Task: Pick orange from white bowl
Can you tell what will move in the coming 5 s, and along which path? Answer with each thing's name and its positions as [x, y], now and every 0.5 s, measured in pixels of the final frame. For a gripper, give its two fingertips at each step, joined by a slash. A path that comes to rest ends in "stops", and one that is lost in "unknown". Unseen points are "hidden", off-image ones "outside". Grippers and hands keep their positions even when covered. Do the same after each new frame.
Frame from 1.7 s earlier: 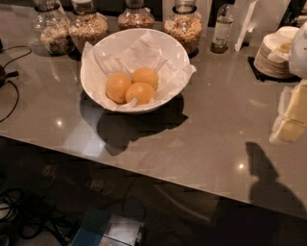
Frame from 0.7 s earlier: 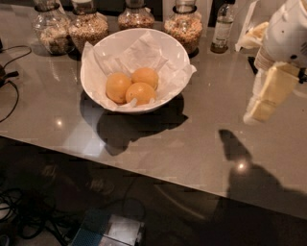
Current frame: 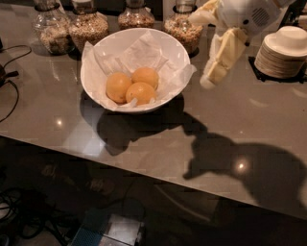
robot gripper: [205, 86]/[190, 19] [175, 77]/[161, 18] [157, 73]/[149, 20] [152, 74]/[152, 26] [160, 79]/[168, 35] [155, 83]/[167, 39] [151, 87]/[166, 42] [122, 83]/[150, 43] [106, 74]/[143, 41] [106, 70]/[144, 39] [116, 74]/[154, 45]

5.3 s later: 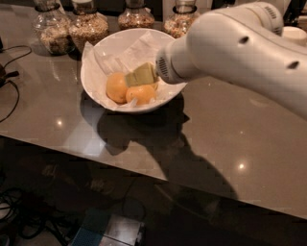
robot gripper: [127, 81]/[164, 51] [123, 89]/[160, 58] [114, 81]/[157, 53] [104, 64]/[152, 41] [98, 61]/[151, 41] [108, 80]/[162, 61] [117, 96]/[168, 77] [109, 93]/[161, 77] [108, 95]/[159, 80] [109, 99]/[159, 85] [114, 101]/[163, 89]

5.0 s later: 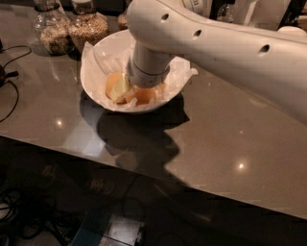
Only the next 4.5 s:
orange: [141, 95] [141, 95] [141, 95] [141, 95] [141, 95] [144, 86] [147, 72] [144, 67] [144, 67] [171, 65]
robot gripper: [114, 101]/[163, 89] [117, 99]/[164, 87] [118, 103]/[162, 91] [119, 104]/[159, 97] [121, 104]/[158, 98] [125, 97]/[162, 89] [129, 80]/[166, 71] [126, 71]/[162, 66] [124, 71]/[160, 66] [151, 73]/[178, 63]

